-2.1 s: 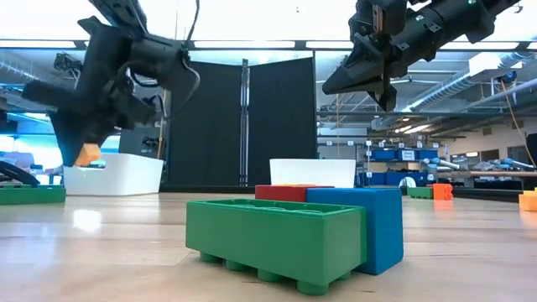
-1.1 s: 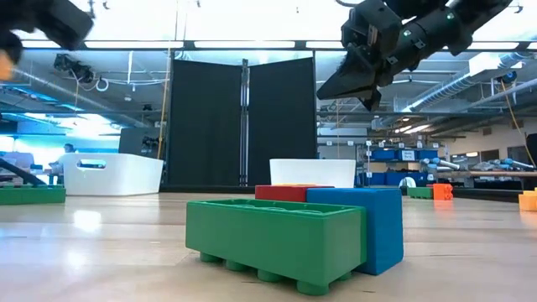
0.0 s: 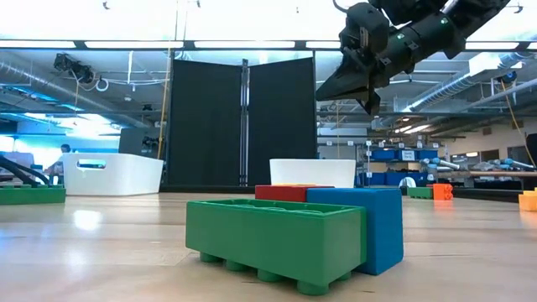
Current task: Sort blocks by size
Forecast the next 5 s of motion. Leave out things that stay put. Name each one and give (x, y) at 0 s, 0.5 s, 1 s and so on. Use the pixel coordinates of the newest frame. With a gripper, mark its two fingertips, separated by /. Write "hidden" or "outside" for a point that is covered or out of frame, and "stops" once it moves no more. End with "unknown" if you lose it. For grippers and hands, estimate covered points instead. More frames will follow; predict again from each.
robot's left gripper: outside outside outside (96, 60)/(82, 45) (151, 63)/(150, 51) (206, 108)/(206, 97) (196, 110)/(194, 102) (186, 109)/(183, 102) (188, 107)/(190, 98) stops
robot's right gripper: (316, 98)/(316, 99) (312, 92)/(313, 93) (312, 92)/(313, 94) (313, 96)/(314, 97) (331, 105)/(331, 105) (363, 93)/(363, 93) (422, 129)/(424, 129) (417, 131)/(419, 131) (407, 138)/(415, 139) (440, 180)/(461, 176) (432, 185)/(448, 181)

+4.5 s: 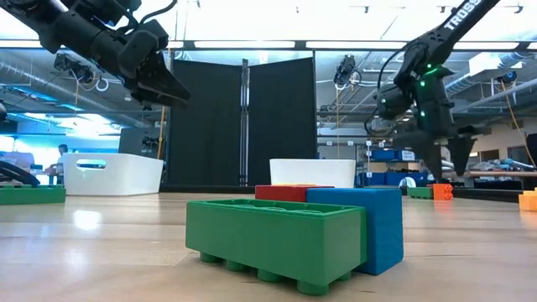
red-orange block: (443, 192) (444, 192) (444, 191) (450, 190) (442, 162) (415, 154) (376, 131) (336, 108) (309, 80) (294, 50) (284, 40)
robot's left gripper: (188, 107)/(191, 98) (188, 106)/(191, 98) (188, 106)/(191, 98) (193, 98)/(196, 88) (193, 97)/(197, 87) (193, 97)/(197, 87) (194, 97)/(197, 86) (197, 92)/(198, 84) (217, 72)/(216, 67) (265, 52)/(271, 42) (284, 47)/(291, 36)
robot's right gripper: (440, 180)/(461, 176) (432, 185)/(448, 181) (436, 199)/(450, 195) (446, 196)/(455, 193) (434, 167)/(445, 166) (405, 159)/(418, 161) (385, 152)/(398, 157) (318, 106)/(329, 119) (291, 59)/(297, 76) (283, 42)/(287, 61) (274, 32)/(277, 52)

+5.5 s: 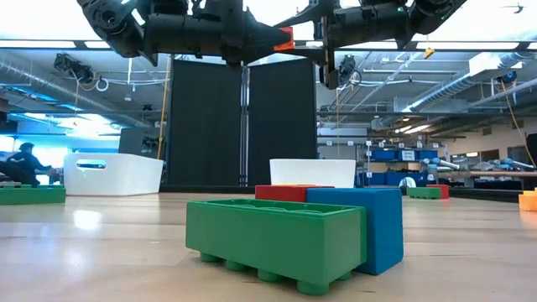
red-orange block: (283, 39) (283, 38) (281, 36) (273, 33) (228, 38) (181, 51) (127, 68) (60, 88) hidden hidden hidden
robot's left gripper: (287, 43)/(290, 36) (287, 42)/(289, 37) (287, 43)/(289, 38) (277, 38)/(280, 32) (234, 44)/(235, 36) (185, 58)/(186, 49) (121, 86)/(123, 76) (54, 99)/(64, 90) outside outside outside
robot's right gripper: (274, 30)/(276, 49) (274, 28)/(277, 51) (274, 23)/(277, 52) (279, 20)/(281, 58) (304, 70)/(314, 99) (371, 105)/(380, 119) (388, 113)/(394, 122) (387, 112)/(393, 122) (385, 114)/(391, 121) (369, 105)/(376, 113) (369, 105)/(376, 114)

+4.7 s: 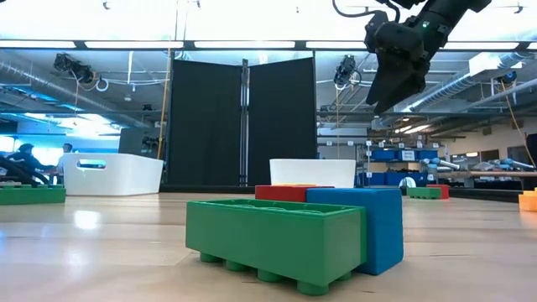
robot's left gripper: outside outside outside outside outside outside (141, 38)/(145, 22) (200, 61)/(207, 55) (226, 117)/(229, 111) (214, 114)/(210, 110) (231, 112)/(225, 111)
robot's right gripper: (369, 105)/(376, 113) (369, 105)/(376, 113) (362, 101)/(371, 110) (352, 91)/(362, 104) (352, 91)/(360, 103) (350, 88)/(359, 102) (358, 87)/(367, 106) (405, 118)/(421, 129) (423, 123)/(445, 131) (433, 125)/(462, 131) (426, 124)/(454, 131)

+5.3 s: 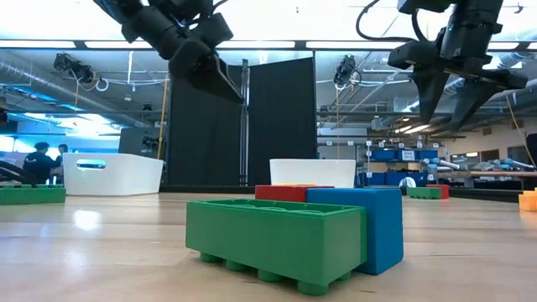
small yellow block: hidden hidden hidden hidden hidden hidden hidden hidden hidden (252, 149) (201, 138)
robot's left gripper: (244, 101)/(241, 100) (242, 102)/(242, 100) (248, 100)/(257, 88) (278, 120)/(266, 113) (294, 165)/(273, 165) (298, 186)/(267, 191) (293, 201)/(266, 206) (290, 202)/(275, 205) (278, 193)/(266, 195) (252, 152)/(248, 151) (194, 142)/(195, 141)
robot's right gripper: (426, 124)/(454, 131) (425, 124)/(453, 131) (424, 124)/(452, 131) (414, 121)/(441, 129) (413, 120)/(439, 129) (415, 119)/(441, 128) (414, 119)/(440, 127) (414, 119)/(439, 127) stops

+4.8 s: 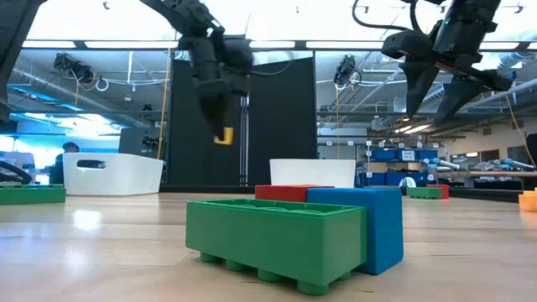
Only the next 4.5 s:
small yellow block: (223, 136) (156, 143) (141, 152) (133, 158) hidden hidden hidden hidden hidden hidden
robot's left gripper: (219, 141)/(219, 140) (151, 146)/(157, 147) (130, 154)/(138, 156) (124, 173)/(133, 175) (123, 175)/(134, 177) (124, 165)/(138, 167) (122, 161)/(135, 163) (138, 139)/(149, 140) (189, 95)/(191, 87) (185, 98)/(176, 84)

